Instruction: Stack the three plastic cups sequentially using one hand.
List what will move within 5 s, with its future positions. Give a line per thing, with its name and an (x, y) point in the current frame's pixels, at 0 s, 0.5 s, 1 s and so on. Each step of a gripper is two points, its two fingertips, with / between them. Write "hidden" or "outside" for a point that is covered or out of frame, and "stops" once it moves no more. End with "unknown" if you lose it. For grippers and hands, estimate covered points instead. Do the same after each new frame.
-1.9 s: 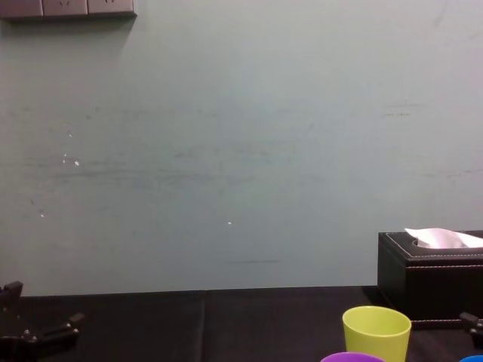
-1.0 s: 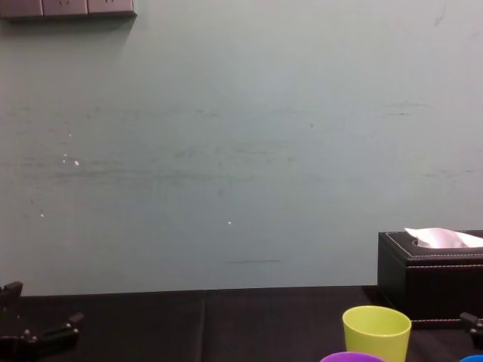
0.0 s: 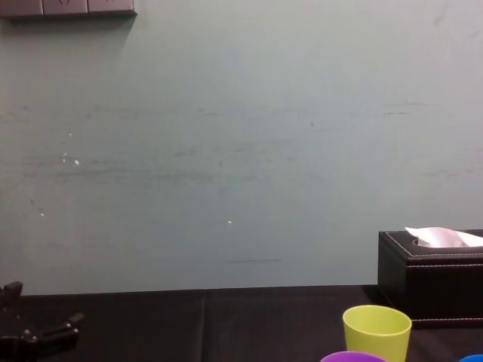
blue plastic cup: (474, 359) (474, 359) (474, 359) (474, 359) (474, 359) (474, 359) (473, 358) (469, 349) (456, 317) (418, 270) (387, 256)
right gripper: outside outside outside outside outside outside outside outside (417, 293)/(469, 271) (382, 250)/(433, 234) (351, 238)/(400, 223)

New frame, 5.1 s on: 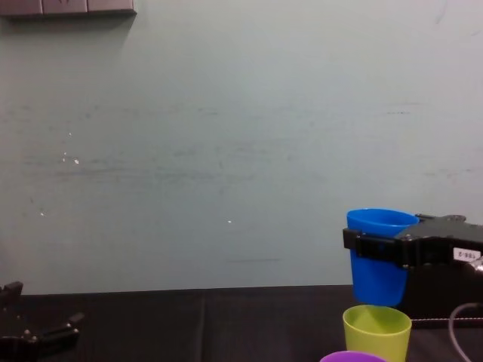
blue plastic cup: (381, 255) (377, 268) (375, 287) (376, 304) (376, 315) (374, 325) (374, 330) stops
right gripper: (346, 238)/(394, 222) (342, 256)/(390, 239) (341, 277)/(387, 257) (342, 295)/(389, 274) (342, 305)/(391, 282) (339, 306)/(390, 282) (352, 293)/(404, 269) (409, 309)/(458, 284) outside outside outside

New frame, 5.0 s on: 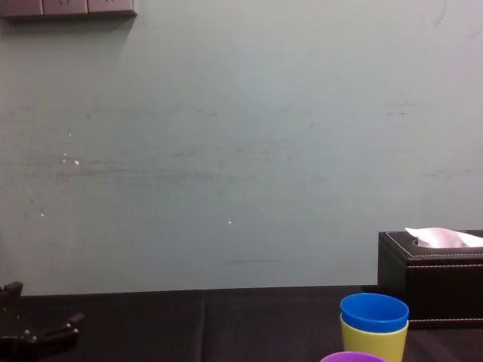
purple plastic cup: (352, 358) (351, 357) (351, 357) (351, 357) (357, 353) (363, 343) (367, 314) (371, 285) (377, 268) (377, 289) (378, 301)
right gripper: outside outside outside (318, 360)/(365, 360) (318, 360)/(369, 351) (320, 354)/(374, 333) (326, 314)/(379, 295) (332, 274)/(384, 257) (340, 249)/(389, 232) (341, 275)/(390, 256) (341, 288)/(391, 268)

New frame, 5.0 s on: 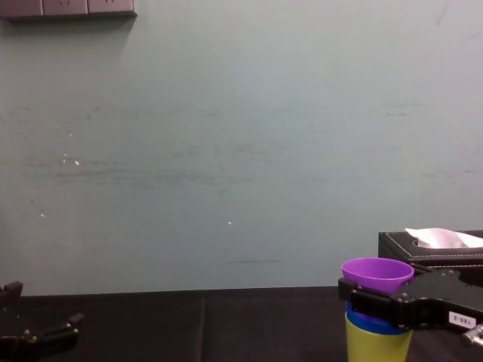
purple plastic cup: (378, 301) (376, 305) (374, 323) stops
right gripper: (341, 288)/(391, 268) (340, 288)/(392, 266) (351, 280)/(405, 259) (409, 268)/(466, 247) (454, 304)/(478, 279) (471, 319)/(481, 294) (469, 322)/(481, 298) stops

